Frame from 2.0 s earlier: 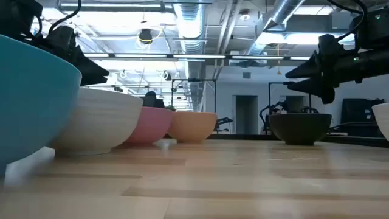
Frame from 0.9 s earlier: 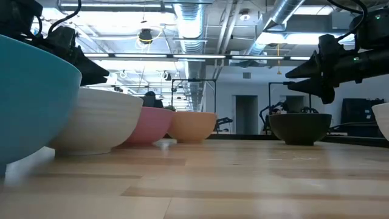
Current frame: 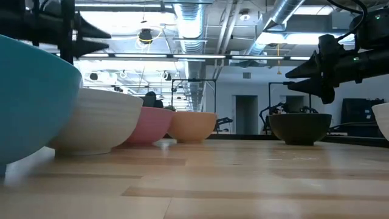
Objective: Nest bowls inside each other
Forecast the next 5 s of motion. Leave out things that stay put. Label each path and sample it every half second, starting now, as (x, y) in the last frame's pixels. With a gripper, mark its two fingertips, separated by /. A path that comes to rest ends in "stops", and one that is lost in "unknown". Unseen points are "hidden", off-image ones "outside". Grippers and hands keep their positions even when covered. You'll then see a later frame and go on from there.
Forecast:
black bowl: (300, 128) (300, 128) (300, 128) (300, 128) (300, 128) (300, 128) (300, 128) (300, 128) (288, 122) (277, 115) (264, 111)
robot's left gripper: (110, 44)/(111, 37) (110, 26)/(110, 19) (109, 27)/(110, 20) (109, 27)/(110, 20) (109, 29)/(110, 21) (109, 36)/(110, 28) (109, 36)/(111, 28) (109, 36)/(111, 28) (109, 38)/(110, 30) (108, 40)/(110, 32) (111, 48)/(114, 41)
robot's right gripper: (285, 77)/(288, 89) (285, 75)/(288, 91) (288, 48)/(290, 64) (281, 58)/(287, 70) (287, 91)/(293, 95) (271, 93)/(281, 99) (279, 114)/(289, 114) (286, 126)/(295, 122) (291, 126)/(292, 125) (286, 121)/(286, 121) (254, 104)/(254, 105)

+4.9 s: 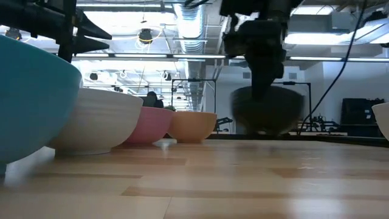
black bowl: (267, 110) (249, 117) (230, 123) (227, 125) stops
robot's left gripper: (110, 46)/(113, 39) (113, 49)/(114, 41) (113, 49)/(113, 41) (110, 58)/(108, 49) (113, 74)/(109, 74) (106, 106)/(100, 107) (108, 122)/(103, 123) (110, 125)/(106, 127) (117, 125)/(113, 126) (111, 122)/(111, 122) (141, 71)/(141, 71)
robot's right gripper: (257, 100)/(257, 101) (222, 108)/(223, 109) (201, 81)/(208, 87) (185, 63)/(199, 67) (194, 75)/(203, 76) (194, 51)/(204, 57) (196, 53)/(206, 59) (199, 55)/(208, 61) (201, 55)/(210, 61) (204, 58)/(213, 63) (218, 73)/(228, 76)

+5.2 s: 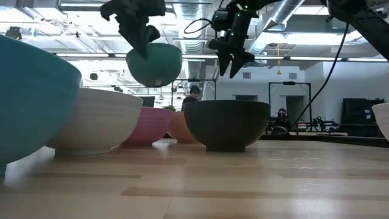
green bowl: (154, 64) (184, 55) (207, 58) (226, 66) (226, 91) (228, 100) (229, 105) (229, 111) (229, 115) stops
robot's left gripper: (146, 58)/(146, 58) (159, 54)/(159, 54) (199, 48)/(199, 48) (203, 56)/(203, 56) (211, 70)/(208, 69) (214, 75)/(207, 75) (216, 74)/(216, 74) (218, 86)/(217, 86) (224, 84)/(221, 84) (211, 63)/(208, 63) (185, 80)/(183, 79)
robot's right gripper: (221, 76)/(231, 78) (230, 69)/(240, 72) (235, 52)/(245, 57) (237, 53)/(246, 58) (237, 54)/(247, 58) (238, 54)/(247, 58) (238, 54)/(248, 59) (241, 55)/(250, 59) (241, 55)/(250, 59) (240, 52)/(248, 56) (243, 6)/(247, 16)

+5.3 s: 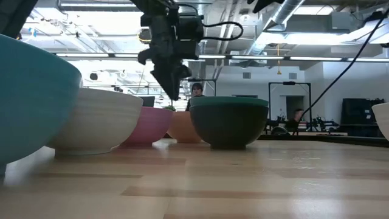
orange bowl: (191, 127) (191, 127) (191, 127) (190, 127) (190, 127) (191, 122) (196, 97) (207, 72) (223, 62) (229, 86) (232, 94)
robot's left gripper: (176, 100)/(172, 100) (184, 107)/(181, 106) (186, 110)/(183, 110) (187, 111)/(182, 111) (184, 119)/(180, 121) (186, 118)/(185, 119) (179, 115)/(179, 116) (200, 53)/(200, 53) (201, 46)/(201, 46) (209, 72)/(209, 72) (206, 82)/(203, 82)
robot's right gripper: (249, 5)/(254, 14) (250, 7)/(256, 16) (251, 7)/(257, 16) (251, 7)/(257, 16) (251, 7)/(257, 16) (252, 8)/(258, 17) (253, 9)/(258, 17) (262, 20)/(268, 26) (265, 20)/(272, 26) (267, 16)/(273, 22) (267, 15)/(274, 21)

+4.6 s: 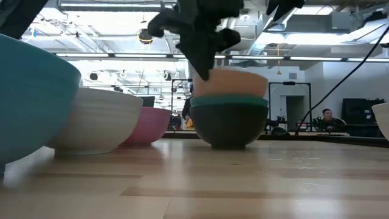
black bowl: (229, 126) (232, 126) (235, 126) (235, 127) (237, 127) (241, 127) stops
green bowl: (229, 117) (232, 117) (235, 117) (235, 118) (237, 120) (241, 120) stops
orange bowl: (230, 92) (233, 95) (235, 97) (235, 99) (237, 110) (241, 101) stops
robot's left gripper: (206, 79)/(205, 79) (209, 82)/(205, 82) (222, 79)/(222, 79) (223, 80)/(221, 80) (225, 96)/(225, 96) (233, 81)/(233, 81) (233, 83)/(231, 83) (243, 82)/(241, 81) (212, 65)/(209, 64) (159, 92)/(155, 90) (140, 96)/(137, 96)

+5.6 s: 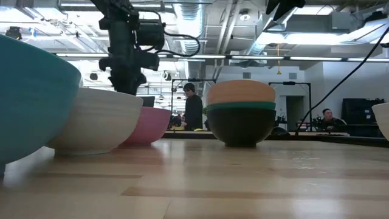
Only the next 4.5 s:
orange bowl: (241, 102) (241, 102) (241, 102) (241, 102) (241, 105) (241, 108) (241, 111) (240, 110) stops
pink bowl: (140, 126) (142, 126) (142, 126) (145, 106) (176, 98) (207, 89) (239, 80) (238, 88) (238, 97) (238, 102)
beige bowl: (88, 120) (86, 120) (86, 120) (78, 120) stops
light blue bowl: (18, 101) (16, 101) (16, 101) (8, 99) stops
robot's left gripper: (132, 108)/(129, 108) (133, 116)/(130, 115) (133, 124)/(131, 123) (148, 100)/(148, 100) (199, 44)/(199, 44) (227, 74)/(227, 74) (234, 79)/(234, 79) (232, 83)/(232, 83) (232, 99)/(232, 99) (233, 95)/(234, 93)

